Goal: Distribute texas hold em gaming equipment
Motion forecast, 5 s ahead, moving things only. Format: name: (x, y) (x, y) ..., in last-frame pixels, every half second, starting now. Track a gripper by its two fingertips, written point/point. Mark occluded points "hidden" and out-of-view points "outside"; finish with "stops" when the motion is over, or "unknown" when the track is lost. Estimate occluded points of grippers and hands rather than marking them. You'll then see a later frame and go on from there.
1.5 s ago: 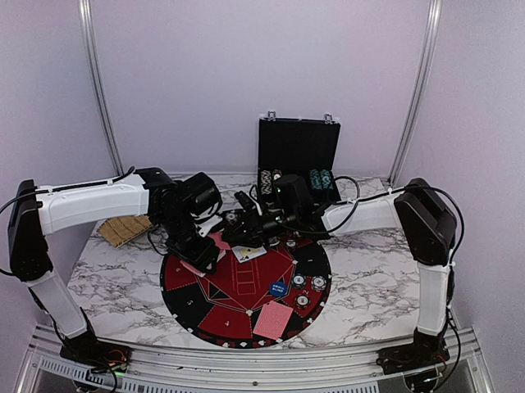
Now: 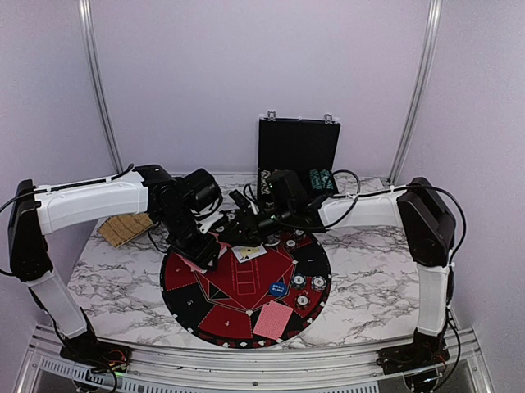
red-backed card deck: (203, 256) (203, 256) (203, 256) (203, 256) (203, 256) (199, 255) (195, 254) (192, 255) stops
king playing card: (212, 246) (214, 244) (216, 241) (220, 236) (228, 225) (259, 221) hidden hidden (237, 251) stops
black eight playing card: hidden hidden hidden (204, 255) (204, 255) (201, 254) (196, 252) (194, 253) stops
left gripper: (194, 256)/(213, 269) (194, 256)/(213, 269) (194, 256)/(213, 269) (194, 256)/(213, 269) (194, 256)/(213, 269) (189, 256)/(209, 268) (183, 255)/(205, 266) (180, 255)/(203, 267) (179, 256)/(202, 268) (181, 258)/(203, 269) (183, 259)/(204, 271)
right gripper: (217, 237)/(218, 240) (217, 237)/(218, 240) (216, 237)/(218, 240) (217, 236)/(219, 239) (226, 228)/(228, 230) (259, 225)/(260, 228) (259, 246)/(262, 249) (252, 254)/(255, 256) (240, 260)/(244, 262) (236, 254)/(243, 257) (233, 248)/(242, 252)

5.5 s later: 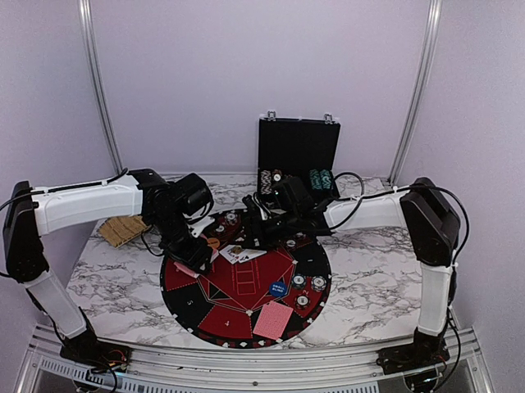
black eight playing card: (198, 258) (200, 259) (202, 258) (202, 258) (202, 258) (204, 257) (207, 253) (209, 250) (210, 249) stops
right gripper: (229, 241)/(241, 247) (223, 239)/(234, 249) (213, 244)/(229, 260) (211, 247)/(224, 264) (210, 247)/(224, 262) (213, 243)/(223, 257) (214, 241)/(225, 250) (216, 240)/(226, 247) (218, 240)/(225, 246) stops

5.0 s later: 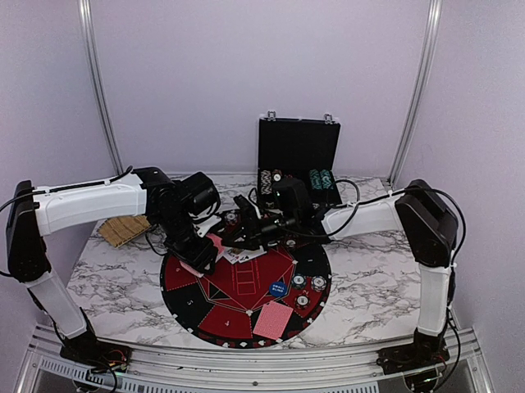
red-backed card deck: (201, 260) (201, 260) (197, 258) (193, 256) (190, 255) (186, 257) (183, 258) (185, 259) (186, 259) (175, 253) (156, 248)
black eight playing card: (212, 247) (219, 241) (234, 239) (250, 238) (257, 241) (253, 250) (249, 258) stops
red-backed playing card: hidden (202, 258) (198, 256) (194, 254) (190, 254) (186, 255) (183, 256) (186, 258) (187, 258) (176, 251) (156, 246)
left gripper: (191, 260)/(211, 273) (191, 260)/(211, 273) (186, 258)/(207, 271) (182, 257)/(204, 268) (177, 256)/(200, 267) (173, 258)/(196, 269) (169, 260)/(193, 270) (172, 261)/(196, 272) (173, 261)/(197, 272) (162, 256)/(187, 264) (142, 251)/(168, 257)
right gripper: (221, 242)/(222, 244) (230, 232)/(231, 234) (243, 233)/(245, 235) (257, 234)/(259, 236) (261, 239)/(263, 241) (248, 251)/(251, 253) (238, 259)/(243, 262) (245, 246)/(253, 251) (247, 235)/(259, 244) (224, 245)/(233, 254) (195, 257)/(204, 269)

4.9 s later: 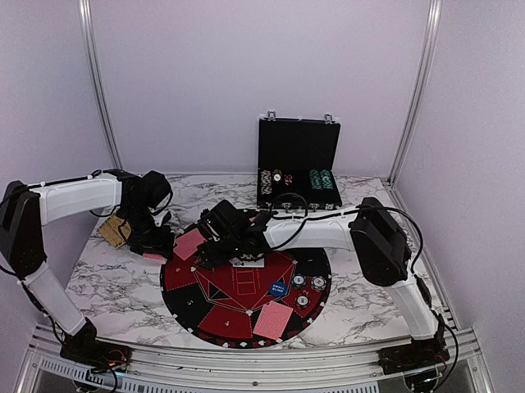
red-backed card deck: (157, 248) (150, 247) (146, 247) (146, 247) (146, 247) (146, 248) (146, 250) (149, 249) (153, 249) (158, 249) (170, 251)
red-backed playing card: (157, 246) (150, 245) (146, 245) (146, 246) (146, 246) (146, 247) (146, 248) (149, 248) (153, 248) (158, 248) (170, 250)
left gripper: (143, 251)/(169, 257) (136, 250)/(163, 255) (132, 250)/(160, 255) (132, 251)/(160, 255) (132, 251)/(160, 255) (132, 252)/(160, 256) (132, 253)/(161, 258) (135, 253)/(163, 258) (139, 252)/(167, 258) (144, 252)/(171, 259) (156, 254)/(182, 262)
right gripper: (195, 257)/(205, 269) (191, 259)/(200, 270) (188, 260)/(196, 272) (188, 263)/(195, 274) (190, 266)/(196, 274) (193, 265)/(199, 273) (196, 264)/(203, 272) (217, 282)/(224, 290) (242, 304)/(250, 313) (261, 321)/(270, 331) (256, 306)/(268, 319)

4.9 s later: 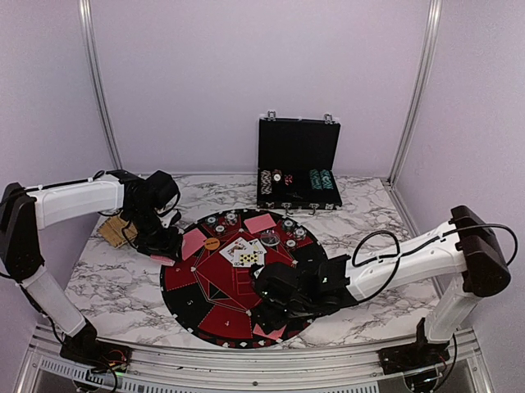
red-backed card deck: (167, 251) (184, 255) (200, 261) (208, 264) stops
red-backed playing card: (167, 249) (184, 253) (201, 259) (208, 262) (208, 262) (209, 262) (210, 261) (211, 261) (211, 261) (215, 258) (218, 256)
left gripper: (153, 253)/(179, 260) (171, 256)/(195, 266) (190, 263)/(209, 275) (198, 266)/(216, 279) stops
right gripper: (257, 319)/(269, 332) (253, 256)/(266, 265) (234, 251)/(248, 260) (221, 248)/(236, 261) (216, 251)/(231, 267) (218, 250)/(232, 263) (220, 249)/(232, 259) (221, 249)/(232, 257) (219, 250)/(230, 259) (222, 248)/(224, 251) (225, 246)/(226, 249)

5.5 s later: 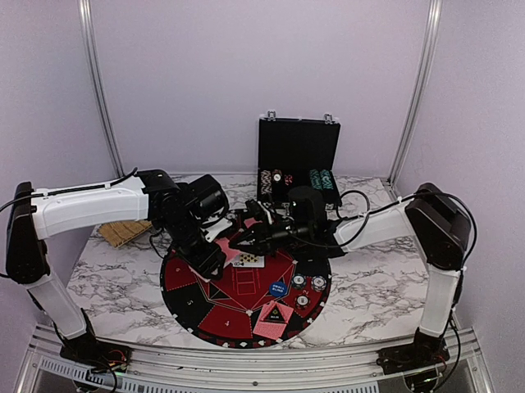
red-backed card deck: (210, 262) (210, 262) (204, 263) (194, 260) (193, 259) (195, 260) (200, 261) (203, 261) stops
red-backed playing card: (222, 253) (230, 247) (240, 243) (248, 248) (244, 266) stops
left gripper: (201, 264)/(219, 278) (200, 263)/(219, 277) (193, 264)/(212, 278) (183, 262)/(203, 275) (182, 260)/(202, 273) (184, 261)/(204, 275) (190, 263)/(209, 276) (193, 263)/(212, 276) stops
right gripper: (229, 244)/(230, 246) (238, 237)/(240, 240) (251, 234)/(252, 237) (259, 240)/(261, 242) (250, 255)/(256, 259) (248, 247)/(262, 255) (236, 240)/(250, 250) (226, 241)/(239, 255) (218, 246)/(231, 263) (214, 247)/(224, 259) (214, 246)/(218, 250)

